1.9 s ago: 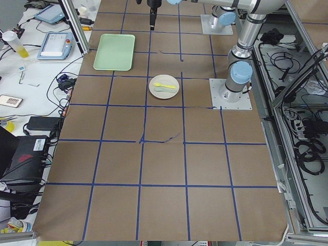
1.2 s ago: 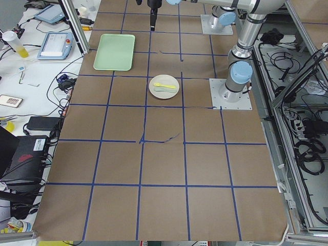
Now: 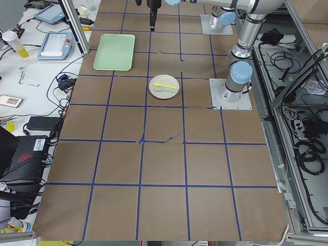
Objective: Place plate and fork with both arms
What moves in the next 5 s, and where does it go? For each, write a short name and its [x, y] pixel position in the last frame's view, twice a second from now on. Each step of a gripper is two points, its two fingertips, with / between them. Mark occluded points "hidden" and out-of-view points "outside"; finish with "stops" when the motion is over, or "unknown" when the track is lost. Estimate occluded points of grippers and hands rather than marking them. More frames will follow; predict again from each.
robot's left gripper: [152, 32]/[154, 22] [150, 41]/[152, 31] [155, 72]/[157, 61] [157, 97]/[159, 86] [161, 102]/[162, 93] [163, 102]/[164, 97] [164, 102]/[164, 98] [164, 101]/[164, 98] [164, 100]/[164, 100] [163, 100]/[163, 100] [161, 97]/[161, 96]

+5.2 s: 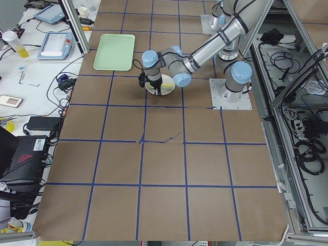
white round plate: [160, 85] [152, 79] [140, 70] [127, 61] [117, 53] [117, 51] stops
yellow plastic fork: [161, 85] [154, 79] hidden hidden hidden hidden hidden hidden hidden [117, 49] [117, 49]
pale green spoon: [161, 88] [154, 82] hidden hidden hidden hidden hidden hidden hidden [117, 52] [117, 52]
robot's left gripper: [159, 95]/[159, 94] [153, 89]/[153, 88] [143, 83]/[143, 82] [128, 71]/[128, 70] [119, 63]/[119, 62] [116, 59]/[116, 58] [116, 59]/[116, 58] [116, 59]/[116, 58] [115, 60]/[115, 52] [129, 60]/[130, 50] [146, 52]/[146, 43]

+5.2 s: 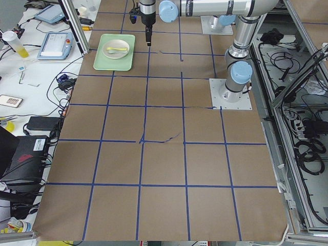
robot's left gripper: [149, 46]/[150, 36] [152, 40]/[152, 30] [152, 39]/[152, 28] [152, 39]/[153, 29] stops
robot's right gripper: outside outside outside [142, 7]/outside [127, 24]/[128, 16] [121, 37]/[122, 30] [120, 44]/[122, 37] [119, 47]/[121, 40] [118, 49]/[120, 44] [119, 50]/[120, 46] [120, 51]/[121, 48]

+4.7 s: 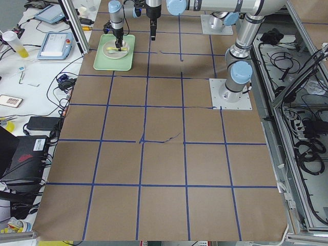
yellow plastic fork: [117, 49] [117, 48] [117, 47] [116, 46] [117, 43] [118, 41] stops
robot's right gripper: [119, 51]/[121, 47] [120, 51]/[121, 48] [121, 51]/[121, 49] [121, 48]/[121, 47] [121, 40]/[122, 39] [121, 36]/[121, 34] [122, 39]/[122, 37] [122, 40]/[123, 37] [125, 34]/[125, 27] [136, 16]/[136, 9] outside

